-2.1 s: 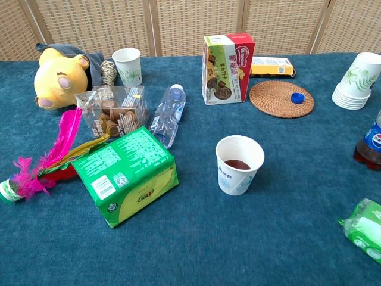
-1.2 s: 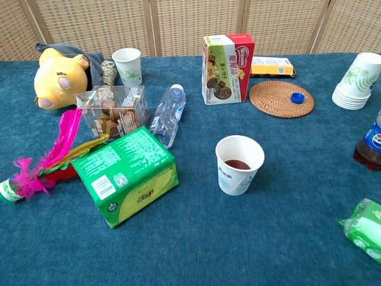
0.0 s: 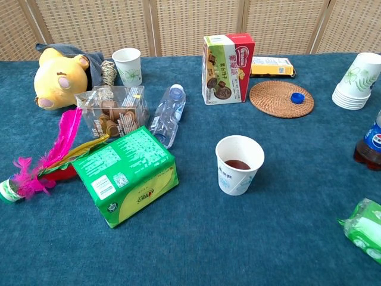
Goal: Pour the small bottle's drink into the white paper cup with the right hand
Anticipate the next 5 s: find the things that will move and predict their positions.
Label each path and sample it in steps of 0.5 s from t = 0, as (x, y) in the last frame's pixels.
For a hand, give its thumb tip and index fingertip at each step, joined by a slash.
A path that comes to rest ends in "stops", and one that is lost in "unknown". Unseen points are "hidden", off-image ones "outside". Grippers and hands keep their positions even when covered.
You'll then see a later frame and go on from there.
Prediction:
small Pepsi bottle with blue label: (378, 136) (378, 136) (378, 136) (378, 136) (378, 136) (377, 136) (378, 136) (380, 136) (379, 132) (374, 112) (352, 95)
five-fingered robot hand: outside outside outside outside (380, 133)/(375, 99) (380, 134)/(367, 100) (380, 136)/(364, 104) (379, 134)/(367, 119) (376, 130)/(367, 120) (362, 117)/(355, 102) (333, 110)/(327, 91)

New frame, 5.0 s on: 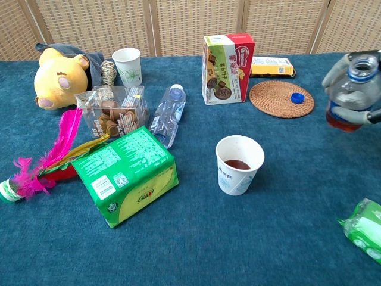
small Pepsi bottle with blue label: (352, 95) (329, 92) (311, 98) (295, 107) (286, 105) (284, 105) (279, 115) (277, 115) (279, 113) (275, 118) (275, 118)
five-fingered robot hand: (333, 110)/(327, 91) (311, 111)/(302, 90) (294, 118)/(283, 95) (280, 127)/(266, 103) (273, 125)/(258, 100) (273, 125)/(257, 100) (272, 133)/(253, 108) (273, 131)/(252, 110) (275, 127)/(255, 107) (273, 134)/(251, 117) (273, 135)/(251, 118)

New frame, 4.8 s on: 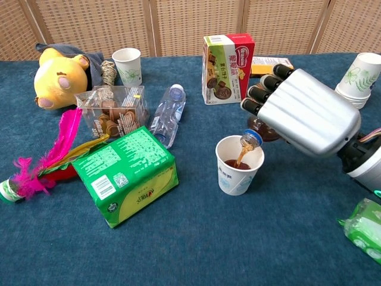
small Pepsi bottle with blue label: (274, 118) (277, 119) (278, 119) (281, 112) (309, 95) (344, 82) (372, 87) (380, 97) hidden (380, 122) (380, 123)
five-fingered robot hand: (272, 135)/(251, 118) (274, 135)/(252, 119) (276, 135)/(254, 118) (275, 130)/(255, 104) (294, 112)/(286, 88) (323, 94)/(324, 73) (360, 90)/(360, 75) (379, 95)/(376, 83) outside outside (380, 120)/(379, 108)

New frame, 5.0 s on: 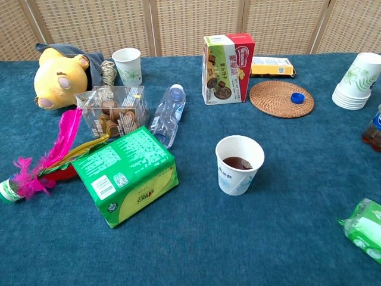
five-fingered robot hand: (380, 120)/(379, 108) (380, 122)/(377, 107) (376, 123)/(380, 88) outside outside outside outside outside outside outside outside

